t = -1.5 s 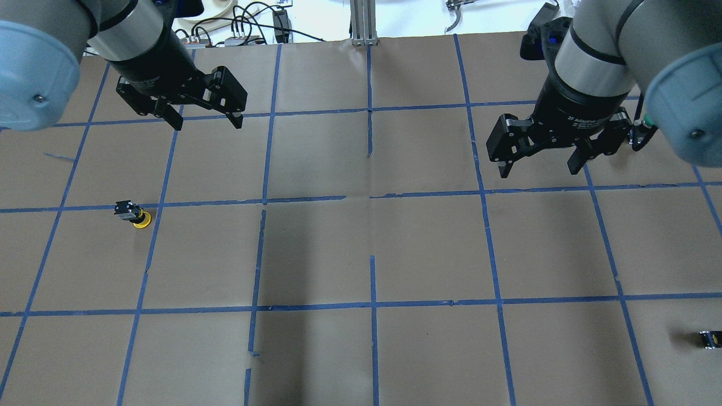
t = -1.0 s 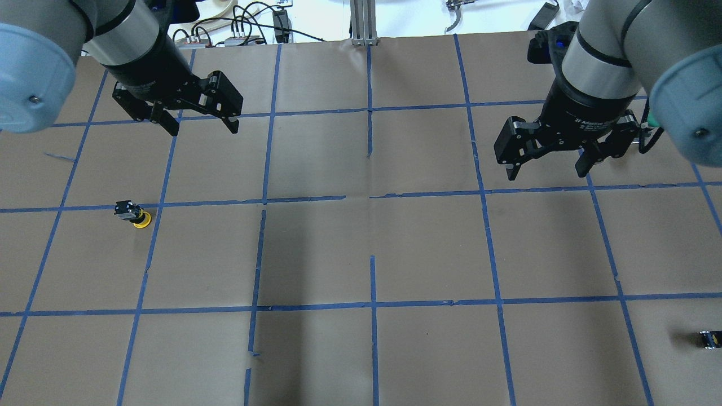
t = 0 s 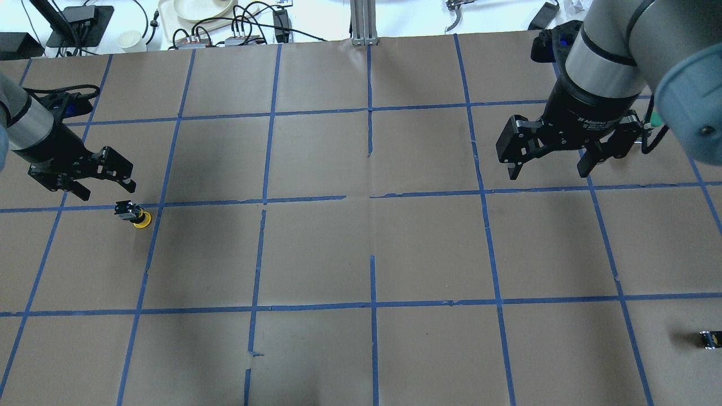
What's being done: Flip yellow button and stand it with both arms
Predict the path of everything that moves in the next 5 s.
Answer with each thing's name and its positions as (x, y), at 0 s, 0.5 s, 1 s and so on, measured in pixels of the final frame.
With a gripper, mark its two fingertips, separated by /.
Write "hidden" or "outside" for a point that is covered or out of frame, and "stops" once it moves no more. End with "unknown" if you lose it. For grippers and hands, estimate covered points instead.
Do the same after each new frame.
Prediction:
yellow push button: (133, 214) (133, 214) (134, 214) (168, 201) (252, 177) (305, 155) (355, 119) (397, 109) (418, 85) (424, 72) (426, 75)
robot's left gripper: (91, 197)/(133, 189) (98, 209)/(138, 205) (111, 214)/(137, 212) (144, 201)/(159, 199) (234, 182)/(243, 176) (295, 167)/(297, 157) (343, 133)/(340, 121) (387, 123)/(382, 112) (409, 103)/(403, 89) (412, 92)/(406, 77) (413, 94)/(407, 80)
robot's right gripper: (515, 175)/(580, 173) (515, 176)/(579, 174) (516, 177)/(580, 175) (517, 177)/(581, 174) (503, 171)/(567, 180) (468, 135)/(518, 177) (441, 93)/(472, 152) (426, 55)/(447, 120) (429, 38)/(446, 106) (439, 43)/(454, 110) (440, 40)/(453, 107)

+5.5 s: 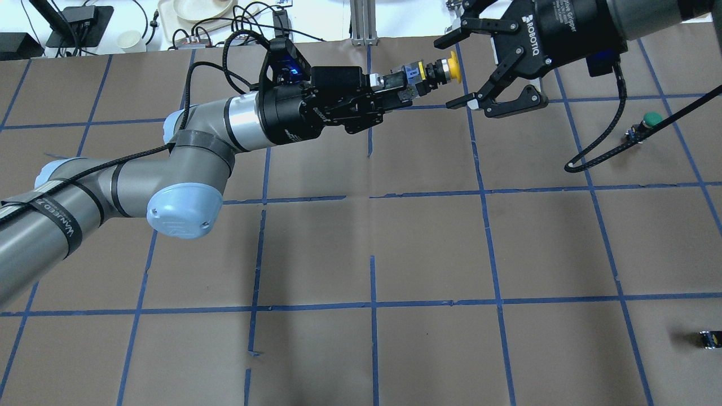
yellow push button: (426, 77) (432, 75) (444, 70) (479, 78) (550, 127) (621, 173) (668, 196) (694, 204) (697, 209) (692, 217) (685, 222)
robot's left gripper: (413, 96)/(407, 81) (413, 97)/(407, 80) (408, 110)/(398, 67) (387, 113)/(407, 71) (323, 135)/(361, 107) (245, 145)/(295, 134) (222, 134)/(276, 131) (200, 137)/(255, 135) (183, 133)/(237, 128) stops
robot's right gripper: (437, 48)/(449, 106) (434, 62)/(440, 92) (437, 57)/(443, 88) (486, 58)/(496, 86) (548, 113)/(569, 129) (618, 162)/(638, 161) (670, 193)/(683, 182) (702, 206)/(708, 189) (700, 211)/(702, 193) (699, 221)/(700, 203) (690, 228)/(691, 211)

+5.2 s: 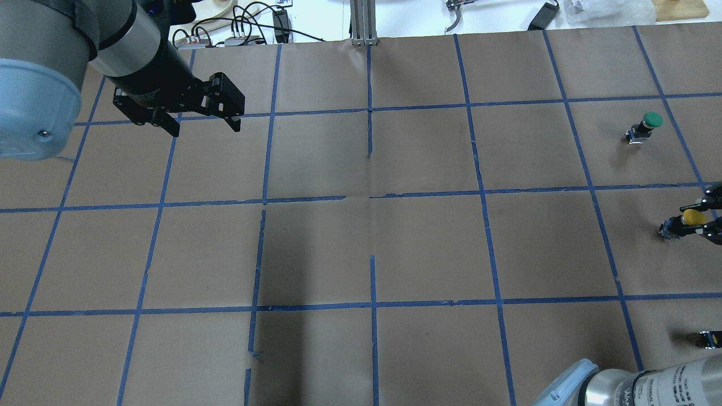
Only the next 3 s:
robot's right gripper: (689, 229)/(689, 211) (694, 239)/(695, 202) (716, 223)/outside (700, 196)/outside (623, 197)/(689, 206) (555, 192)/(623, 205) (512, 161)/(577, 169)

